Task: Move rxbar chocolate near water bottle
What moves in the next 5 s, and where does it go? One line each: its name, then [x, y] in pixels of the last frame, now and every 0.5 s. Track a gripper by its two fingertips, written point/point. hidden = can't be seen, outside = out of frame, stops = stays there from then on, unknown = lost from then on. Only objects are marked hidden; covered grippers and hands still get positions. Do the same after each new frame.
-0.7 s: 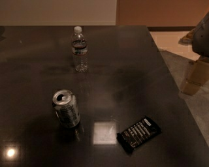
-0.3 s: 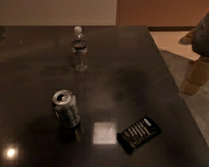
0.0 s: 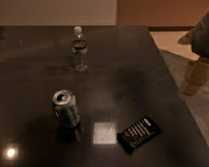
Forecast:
black rxbar chocolate bar: [139, 135] [139, 135] [139, 135] [139, 135] [139, 135] [139, 135] [139, 135] [139, 135] [139, 135] [139, 135] [138, 129]
robot gripper: [178, 42]/[182, 98] [170, 48]/[179, 105] [156, 61]/[175, 118] [148, 71]/[173, 130] [141, 81]/[170, 139] [136, 89]/[167, 147] [133, 96]/[166, 155] [130, 100]/[163, 159] [131, 111]/[156, 154] [134, 123]/[148, 146] [135, 120]/[145, 137]

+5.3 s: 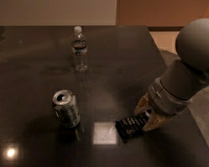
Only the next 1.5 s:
black rxbar chocolate bar: [137, 123] [140, 111] [140, 106] [140, 106]
robot gripper: [135, 114]/[143, 130] [133, 101]/[137, 107] [128, 88]/[130, 91] [123, 79]/[125, 82]

